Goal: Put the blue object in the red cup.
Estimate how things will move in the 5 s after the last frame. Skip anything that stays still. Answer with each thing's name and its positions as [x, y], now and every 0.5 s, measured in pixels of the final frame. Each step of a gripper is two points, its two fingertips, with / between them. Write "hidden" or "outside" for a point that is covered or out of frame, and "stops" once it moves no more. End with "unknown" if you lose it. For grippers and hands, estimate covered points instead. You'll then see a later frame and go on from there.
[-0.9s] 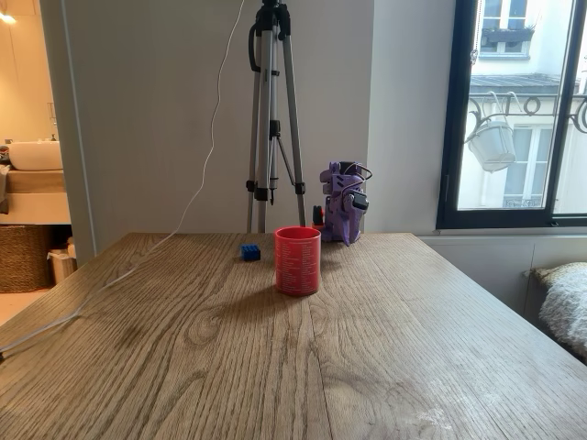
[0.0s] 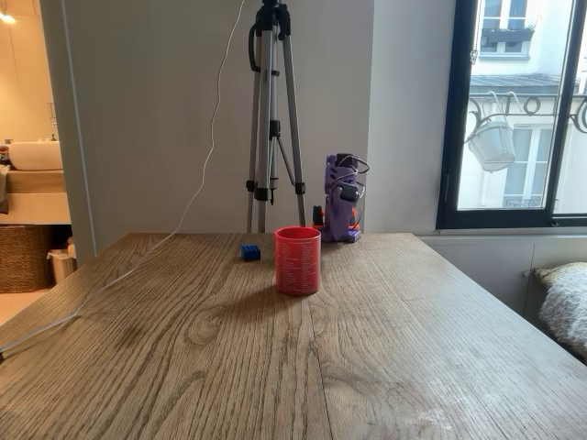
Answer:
blue block: [250, 252] [250, 252] [250, 252] [250, 252] [250, 252] [250, 252] [250, 252] [249, 251] [246, 247] [242, 244] [235, 180]
purple robot gripper: [335, 239]/[338, 240] [315, 225]/[319, 226] [295, 212]/[301, 212] [280, 220]/[285, 221] [267, 229]/[276, 229] [257, 240]/[277, 237] [248, 250]/[278, 245] [241, 255]/[273, 249] [237, 251]/[262, 248] [233, 247]/[251, 247] [227, 176]/[244, 186]

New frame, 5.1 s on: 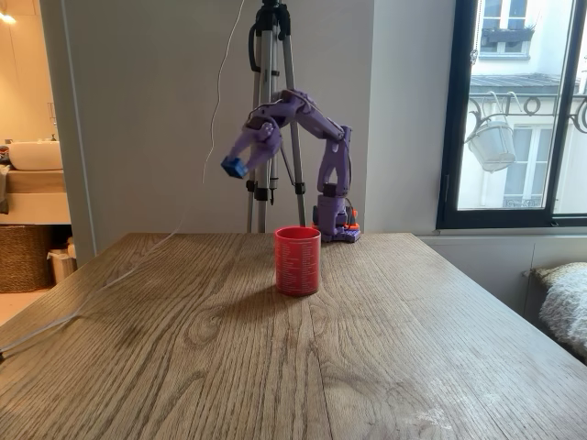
blue block: [234, 168] [257, 176] [280, 183] [299, 190] hidden hidden hidden hidden hidden hidden hidden
purple robot gripper: [226, 162]/[243, 174] [252, 170]/[264, 182] [278, 178]/[284, 191] [298, 184]/[300, 198] [293, 183]/[298, 203] [288, 182]/[296, 208] [291, 196]/[295, 209] [293, 167]/[295, 169] [302, 164]/[305, 166] [318, 203]/[320, 205] [334, 242]/[336, 244]

